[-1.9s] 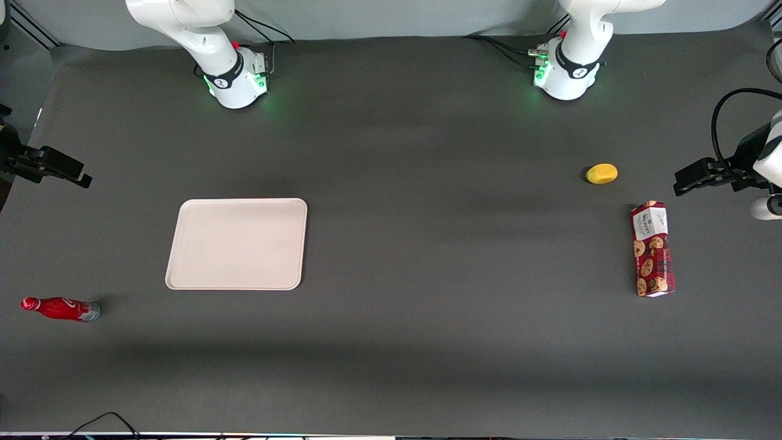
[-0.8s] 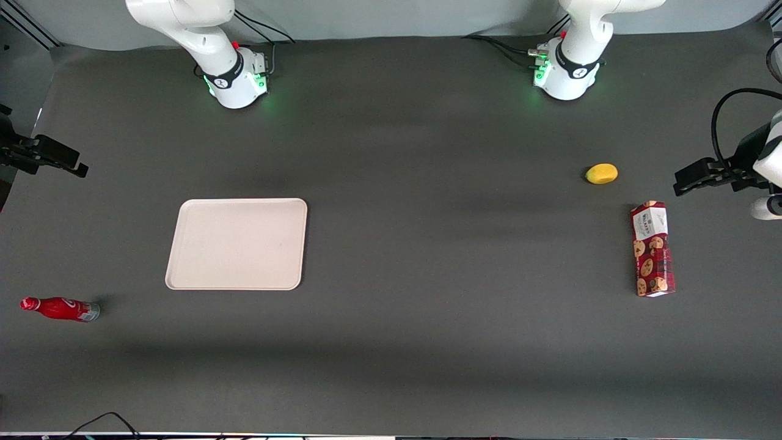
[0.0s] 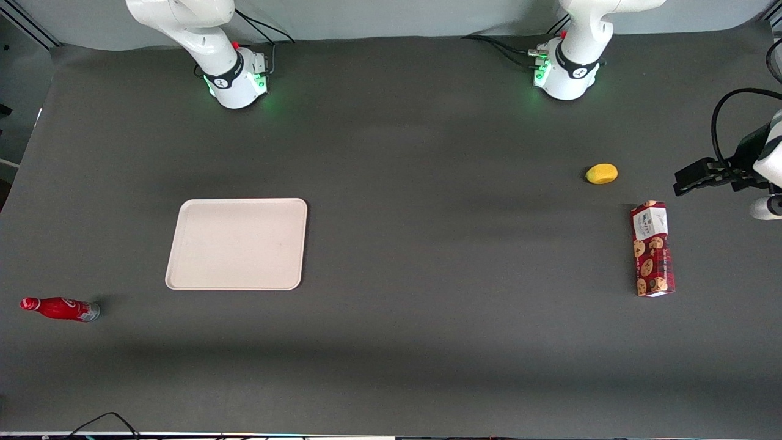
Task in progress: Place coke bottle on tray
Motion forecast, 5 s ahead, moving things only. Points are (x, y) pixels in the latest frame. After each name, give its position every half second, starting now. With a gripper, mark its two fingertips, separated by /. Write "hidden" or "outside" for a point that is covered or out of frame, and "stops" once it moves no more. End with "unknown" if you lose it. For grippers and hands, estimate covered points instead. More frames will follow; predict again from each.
gripper: outside outside/(13, 252) outside/(10, 285) (8, 294)/(39, 303) (13, 301)/(46, 309) (23, 307)/(54, 314) (25, 311)/(54, 317) (30, 311)/(55, 316) (32, 312)/(55, 317) (46, 315)/(46, 315) (26, 315)/(49, 319)

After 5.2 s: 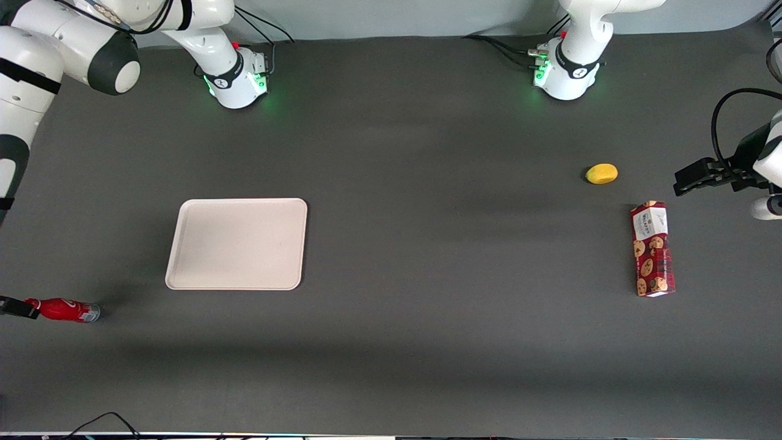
gripper: (2, 309)/(37, 315) outside outside outside outside/(33, 276) (2, 293)/(39, 296) (18, 297)/(53, 300) (26, 304)/(61, 306) (28, 305)/(62, 307) (36, 307)/(59, 308) (40, 308)/(55, 309)

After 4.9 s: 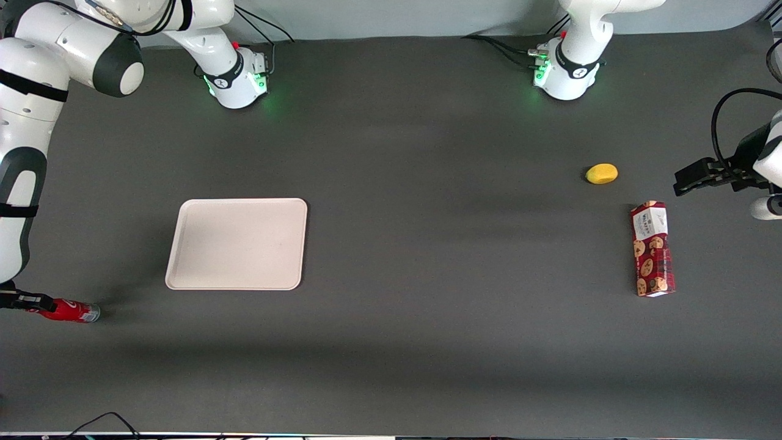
red coke bottle: (62, 309) (55, 307) (13, 278) hidden (20, 230) (78, 241) (163, 241) (178, 239) stops
gripper: (41, 308)/(55, 308) (38, 308)/(52, 309) outside outside outside (53, 231)/(65, 235) (143, 232)/(153, 237) (158, 232)/(169, 236) (155, 235)/(167, 240) (129, 232)/(158, 244) (74, 193)/(108, 207)

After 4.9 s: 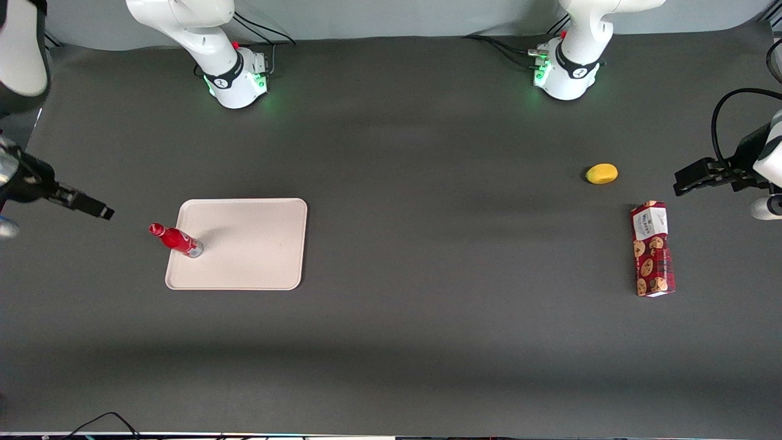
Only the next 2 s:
gripper: (77, 200)/(110, 214) (64, 146)/(101, 151) (82, 176)/(121, 181) (81, 199)/(124, 206) (83, 198)/(124, 207)

